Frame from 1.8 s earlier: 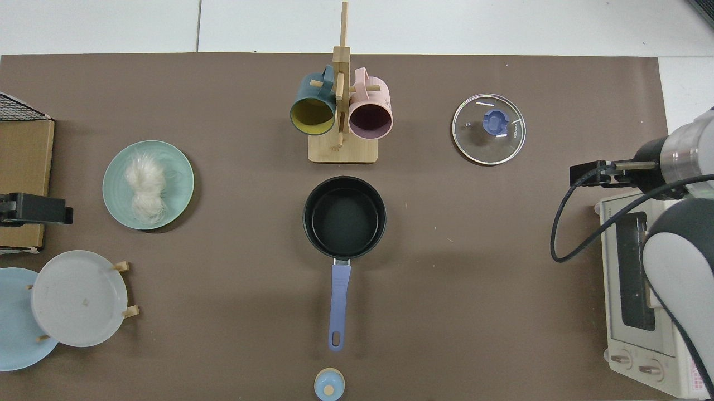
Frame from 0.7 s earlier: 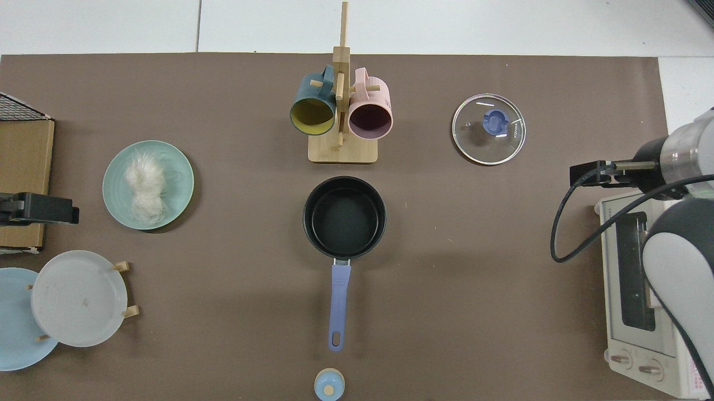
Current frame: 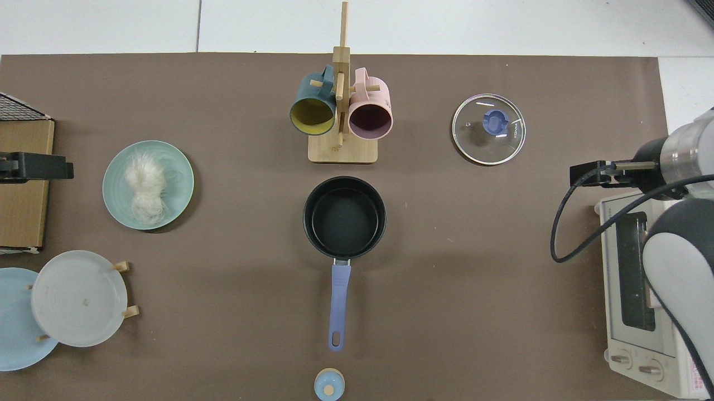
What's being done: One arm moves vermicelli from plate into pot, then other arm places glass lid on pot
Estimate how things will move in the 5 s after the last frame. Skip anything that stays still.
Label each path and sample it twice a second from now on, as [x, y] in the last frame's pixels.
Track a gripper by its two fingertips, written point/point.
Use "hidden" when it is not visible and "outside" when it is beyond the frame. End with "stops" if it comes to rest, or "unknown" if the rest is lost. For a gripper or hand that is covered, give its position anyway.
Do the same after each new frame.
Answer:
white vermicelli bundle: [146, 187] [146, 187] [146, 187] [146, 187] [146, 187] [146, 187] [141, 172] [171, 194] [263, 228] [326, 224] [343, 225]
robot's left gripper: [67, 170]/[4, 174] [119, 159]/[66, 163] [148, 172]/[105, 179] [162, 175]/[121, 183] [165, 180]/[127, 188] [159, 182]/[139, 186] [150, 157]/[132, 160] [170, 184]/[146, 187] [281, 225]/[257, 227] [339, 212]/[319, 214] [354, 214]/[337, 216]
robot's right gripper: [633, 181]/[575, 180] [633, 181]/[575, 180] [633, 181]/[575, 180] [633, 181]/[575, 180] [633, 181]/[575, 180] [633, 181]/[575, 180] [633, 181]/[575, 180] [633, 181]/[575, 180] [636, 185]/[577, 185] [646, 191]/[586, 191] [588, 126]/[538, 127]

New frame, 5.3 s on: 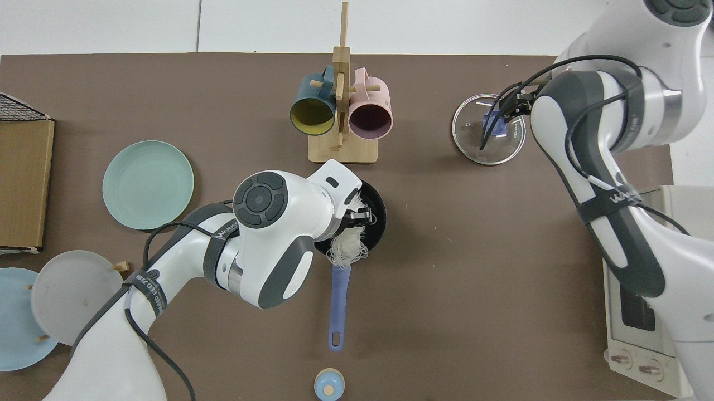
glass lid with blue knob: [489, 129] [489, 129] [489, 129] [489, 129] [493, 130] [499, 131] [482, 153] [406, 190] [353, 211] [343, 215] [340, 217]
robot's left gripper: [358, 221]/[341, 223] [360, 225]/[344, 228] [358, 220]/[343, 222] [356, 208]/[341, 211] [353, 206]/[339, 210] [350, 191]/[310, 200] [276, 175]/[226, 184] [145, 202]/[83, 204] [88, 199]/[24, 197] [89, 197]/[26, 197] [83, 197]/[21, 199]
robot's right gripper: [551, 116]/[506, 118] [527, 115]/[487, 118] [516, 115]/[477, 118] [512, 117]/[474, 121] [508, 117]/[483, 120] [519, 115]/[492, 118] [508, 137]/[477, 139] [430, 180]/[397, 180] [375, 205]/[346, 204] [363, 202]/[335, 201] [358, 206]/[330, 206]

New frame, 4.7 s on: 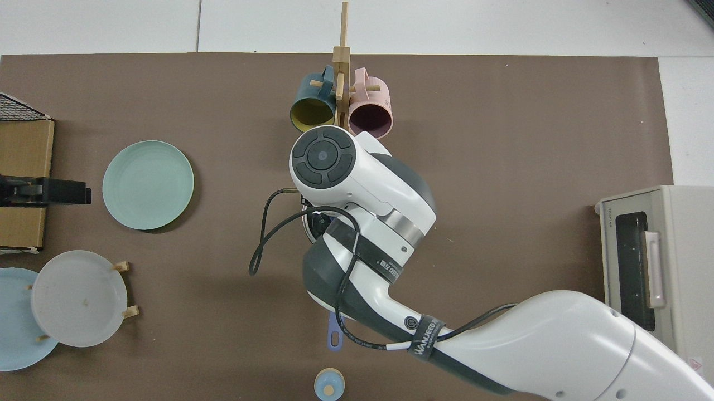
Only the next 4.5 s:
robot's right gripper: [361, 204]/[333, 203] [358, 208]/[329, 208] [361, 209]/[333, 209] [359, 207]/[331, 207] [359, 206]/[331, 206] [364, 205]/[325, 205] [383, 199]/[335, 198] [507, 172]/[447, 174] [575, 175]/[516, 175] [577, 180]/[522, 180]

